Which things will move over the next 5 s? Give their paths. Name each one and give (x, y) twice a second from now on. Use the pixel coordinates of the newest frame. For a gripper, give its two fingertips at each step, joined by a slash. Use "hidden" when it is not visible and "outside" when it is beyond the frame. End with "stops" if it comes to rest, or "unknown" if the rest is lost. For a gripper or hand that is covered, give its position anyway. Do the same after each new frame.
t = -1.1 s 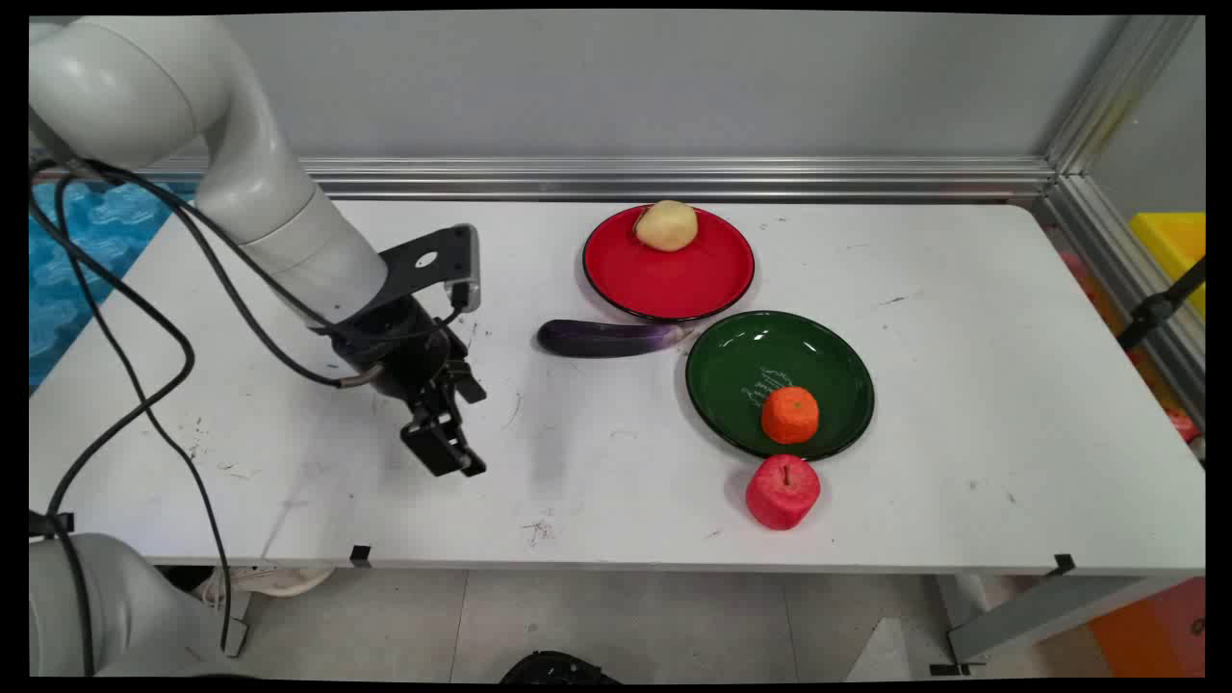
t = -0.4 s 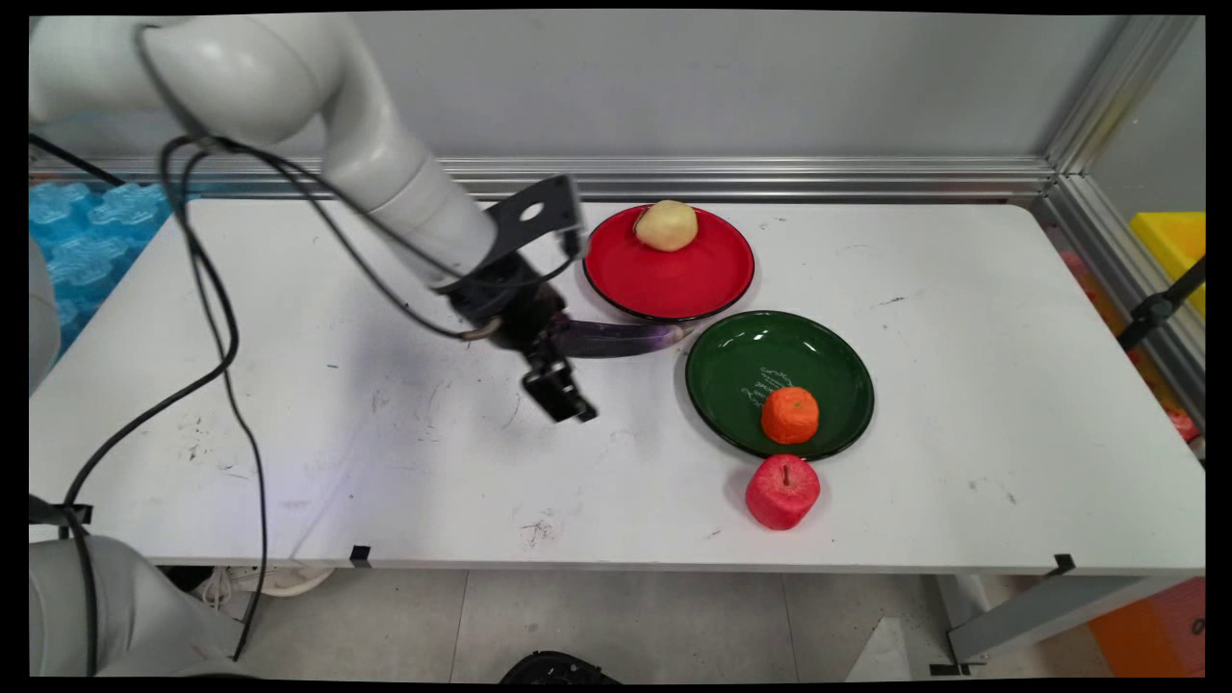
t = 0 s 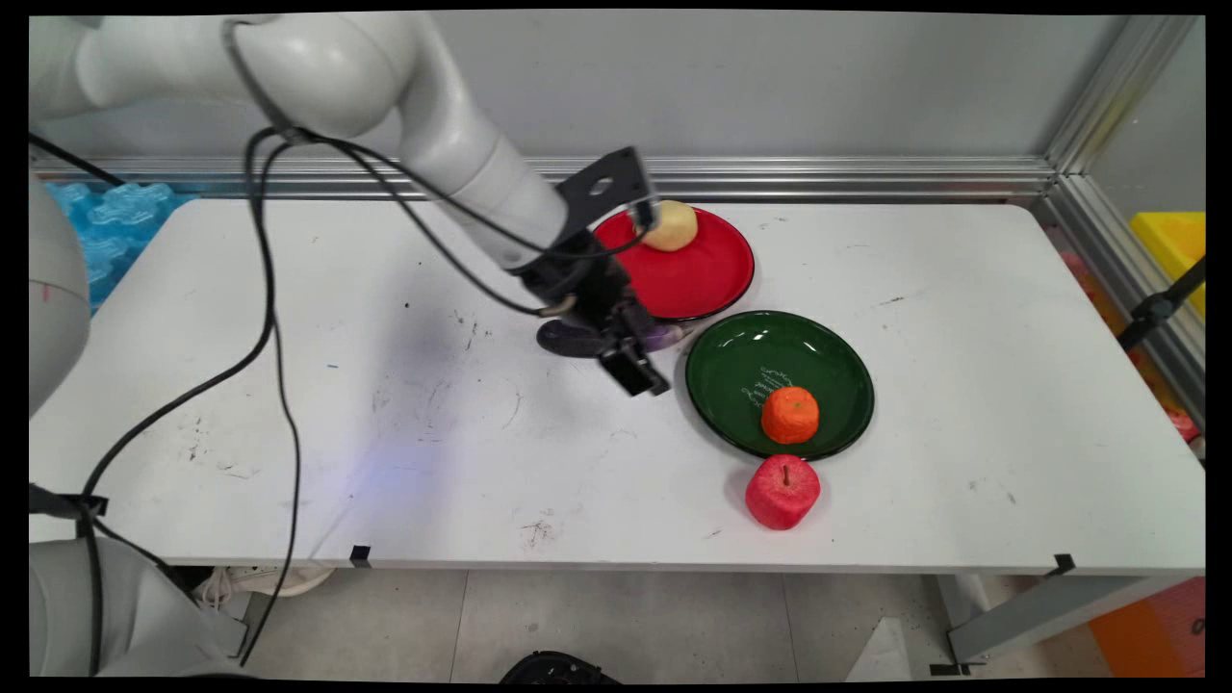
orange fruit: (789, 414) (789, 414) (789, 414) (789, 414) (789, 414) (795, 409) (791, 388) (758, 357) (687, 345) (625, 356) (597, 362)
black robot gripper: (656, 387)/(641, 320) (746, 387)/(729, 318) (781, 409)/(764, 339) (790, 429)/(777, 361) (793, 439)/(783, 373) (797, 426)/(789, 386) (794, 405)/(785, 365) (759, 373)/(752, 334) (689, 360)/(681, 323) (627, 371)/(622, 333) (599, 377)/(595, 339)

